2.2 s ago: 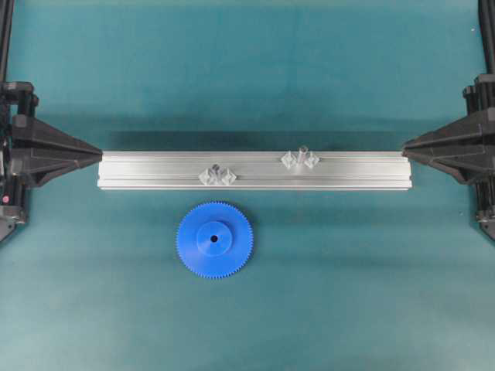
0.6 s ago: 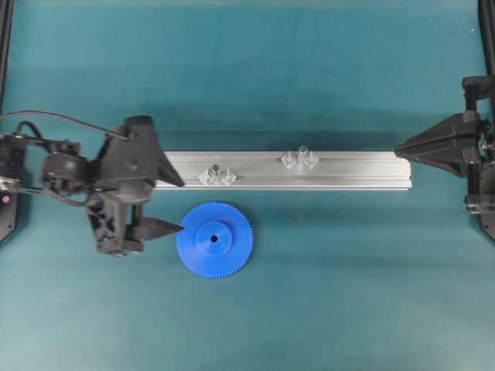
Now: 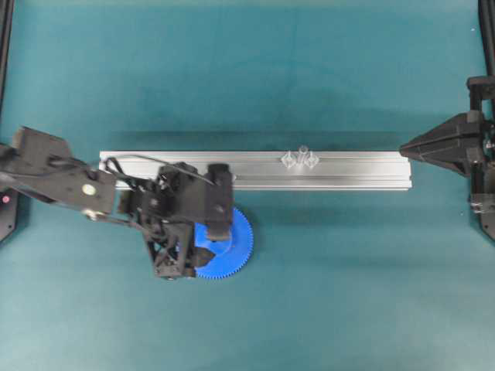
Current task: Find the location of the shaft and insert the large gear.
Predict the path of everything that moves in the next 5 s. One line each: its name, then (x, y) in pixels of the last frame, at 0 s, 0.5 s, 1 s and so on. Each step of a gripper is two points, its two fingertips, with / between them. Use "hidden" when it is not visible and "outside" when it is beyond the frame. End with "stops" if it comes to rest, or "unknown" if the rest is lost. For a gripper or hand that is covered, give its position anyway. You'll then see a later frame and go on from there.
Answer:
large blue gear: (214, 240) (214, 240) (214, 240) (214, 240) (214, 240) (214, 240) (214, 240) (225, 227) (253, 196) (277, 167) (291, 162)
left gripper: (217, 216)/(214, 255) (217, 220)/(215, 260) (217, 221)/(215, 260) (217, 222)/(216, 260) (218, 223)/(217, 260) (218, 223)/(216, 260) (217, 223)/(215, 259) (229, 210)/(227, 246) (257, 177)/(255, 214) (280, 143)/(280, 185) (292, 141)/(293, 181)
right gripper: (400, 148)/(400, 153) (408, 148)/(408, 152) (408, 148)/(408, 152) (408, 148)/(408, 152) (409, 148)/(409, 153) (411, 148)/(411, 153) (413, 148)/(413, 153) (415, 147)/(415, 152) (416, 147)/(416, 151) stops

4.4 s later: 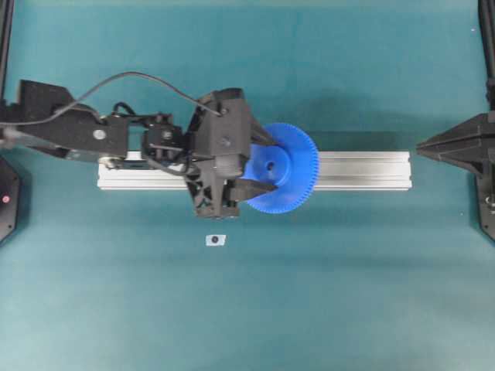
large blue gear: (274, 168) (288, 163) (302, 158) (305, 151) (306, 148) (305, 148) (302, 153) stops
left gripper: (278, 144)/(278, 186) (290, 141)/(290, 182) (302, 139)/(303, 178) (305, 131)/(308, 168) (306, 128)/(309, 164) (306, 127)/(309, 164) (306, 123)/(309, 162) (307, 124)/(310, 164) (308, 129)/(311, 170) (301, 132)/(303, 175) (290, 131)/(294, 174)

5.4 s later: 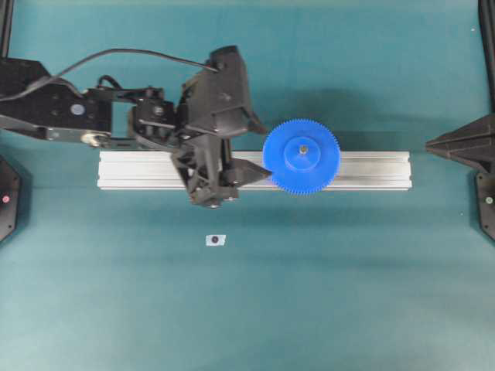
left gripper: (268, 132)/(272, 174) (245, 129)/(250, 172) (231, 133)/(234, 175) (221, 139)/(224, 182) (213, 142)/(215, 185) (204, 145)/(205, 188) (200, 145)/(201, 188) (199, 142)/(201, 185) stops

